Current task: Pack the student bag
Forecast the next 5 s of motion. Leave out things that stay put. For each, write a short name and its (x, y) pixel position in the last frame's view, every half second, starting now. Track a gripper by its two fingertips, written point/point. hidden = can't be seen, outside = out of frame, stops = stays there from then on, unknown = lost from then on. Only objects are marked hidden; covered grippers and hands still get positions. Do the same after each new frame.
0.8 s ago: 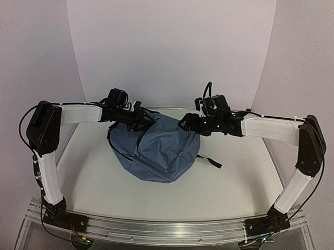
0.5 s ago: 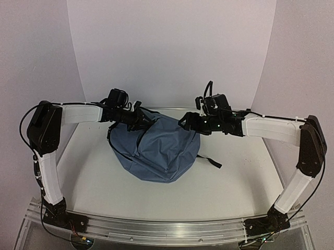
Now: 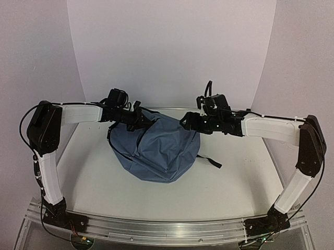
robot's left gripper: (151, 124)/(152, 124) (150, 122)/(150, 122) (148, 119)/(148, 119) (148, 126)/(149, 126) (140, 137)/(140, 137) (138, 148)/(138, 148) (138, 152)/(138, 152) (138, 152)/(138, 152) (136, 153)/(136, 153) (131, 160)/(131, 160) (137, 167)/(138, 167)
robot's right gripper: (181, 122)/(195, 126) (170, 123)/(186, 120) (169, 126)/(176, 124) (178, 130)/(178, 130) (180, 132)/(180, 132) (183, 130)/(183, 130) (166, 125)/(181, 124) (162, 133)/(175, 128) (171, 128)/(171, 128) stops

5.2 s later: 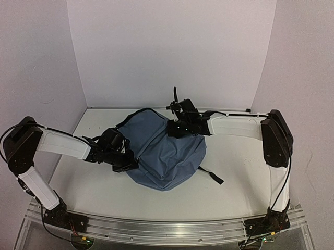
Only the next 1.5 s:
robot's left gripper: (137, 167)/(138, 167) (118, 158)/(136, 152) (80, 139)/(95, 128) (46, 121)/(63, 110)
robot's right gripper: (172, 128)/(172, 128) (172, 117)/(191, 115) (215, 110)/(232, 116) (259, 96)/(276, 104)

